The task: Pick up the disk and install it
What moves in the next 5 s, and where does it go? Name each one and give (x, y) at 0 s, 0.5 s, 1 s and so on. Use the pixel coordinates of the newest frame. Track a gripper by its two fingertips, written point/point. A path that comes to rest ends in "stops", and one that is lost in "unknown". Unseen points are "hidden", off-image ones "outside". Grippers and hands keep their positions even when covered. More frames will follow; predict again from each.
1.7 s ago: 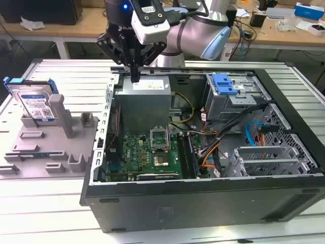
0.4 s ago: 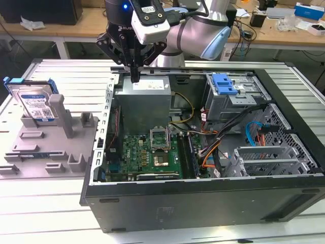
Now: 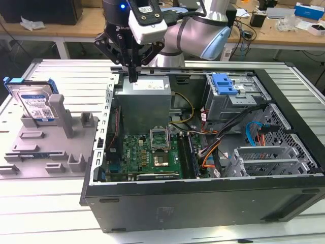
gripper: (134, 79)/(134, 79) (124, 77)/(123, 77) (114, 74)/(114, 74) (103, 71)/(103, 71) (93, 68)/(92, 68) (82, 66)/(81, 66) (67, 64)/(67, 64) (55, 63)/(55, 63) (44, 63)/(43, 63) (39, 63)/(39, 63) (39, 63)/(39, 63)

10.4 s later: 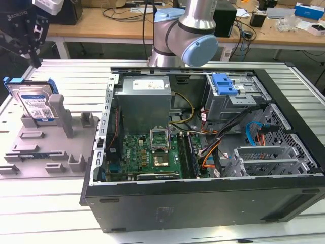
gripper: (37, 66)/(37, 66) (37, 66)/(37, 66) (37, 66)/(36, 67) (37, 67)/(36, 67) (37, 67)/(36, 67) (37, 67)/(36, 68) (38, 64)/(35, 71) (38, 63)/(34, 72) stops

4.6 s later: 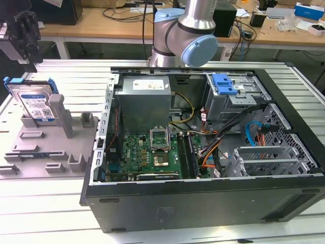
gripper: (38, 63)/(33, 71) (37, 63)/(31, 72) (30, 65)/(24, 74) (24, 67)/(17, 76) (23, 71)/(16, 80) (23, 73)/(17, 82) (24, 75)/(17, 84) (24, 77)/(17, 86) (24, 78)/(17, 87) (24, 80)/(18, 89) (25, 81)/(19, 90)

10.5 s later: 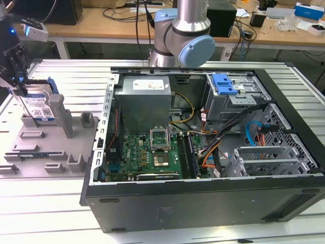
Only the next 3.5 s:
hard disk in blue caddy: (36, 102) (34, 97) (32, 91) (30, 86) (27, 80) (23, 70) (18, 60) (13, 49)
gripper: (27, 89)/(23, 95) (25, 86)/(21, 92) (23, 81)/(18, 87) (18, 72)/(13, 78) (14, 63)/(8, 69) (8, 53)/(2, 58) (2, 41)/outside outside

